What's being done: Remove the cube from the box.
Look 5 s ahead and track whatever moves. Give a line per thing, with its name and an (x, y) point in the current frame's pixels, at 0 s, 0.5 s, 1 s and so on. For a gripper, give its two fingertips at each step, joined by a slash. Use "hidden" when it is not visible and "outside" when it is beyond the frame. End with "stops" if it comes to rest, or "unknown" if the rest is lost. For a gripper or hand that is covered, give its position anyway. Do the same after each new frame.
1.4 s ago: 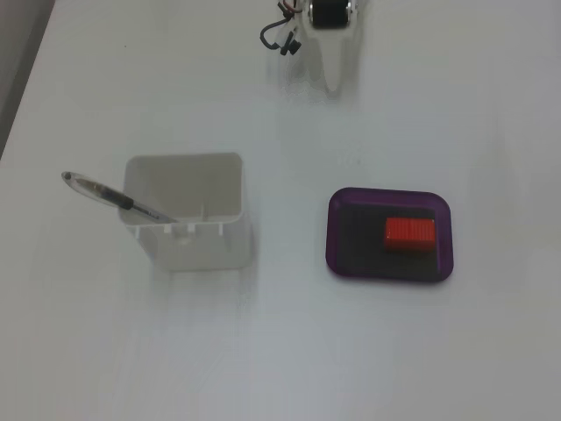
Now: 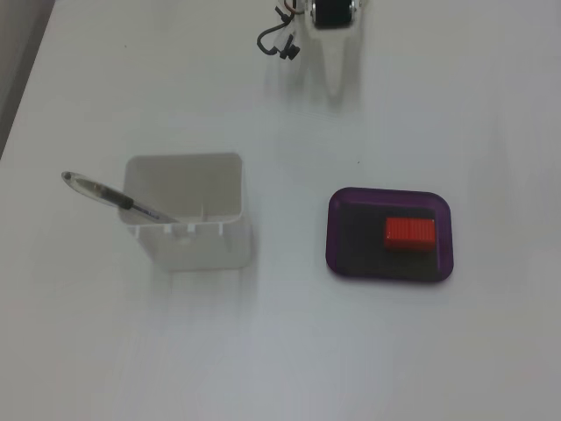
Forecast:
red block: (410, 234) (410, 234) (410, 234) (410, 234) (410, 234) (414, 232) (415, 203) (399, 162) (377, 140) (365, 140) (365, 141)
gripper: (333, 79)/(333, 80) (337, 56)/(337, 56) (365, 100)/(366, 112) (397, 163)/(398, 183) (404, 215)/(405, 236) (407, 227)/(407, 233) (420, 191)/(421, 197) (395, 151)/(395, 158) (374, 136)/(374, 142) (364, 133)/(364, 140) (356, 125)/(355, 142)

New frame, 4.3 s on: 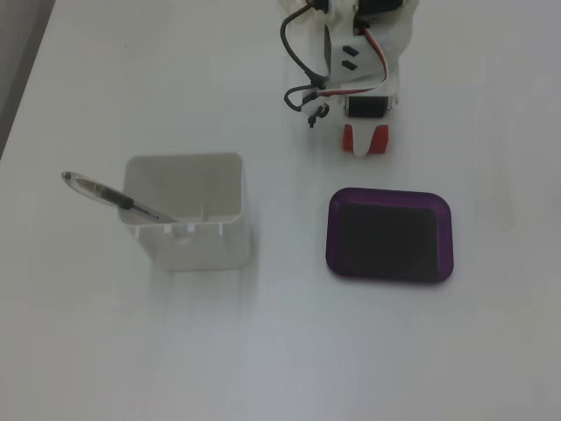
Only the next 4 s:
gripper: (364, 132)/(364, 138) (362, 129)/(362, 146) (359, 95)/(361, 109) (345, 66)/(346, 73) (321, 86)/(319, 93) (321, 82)/(321, 83) stops

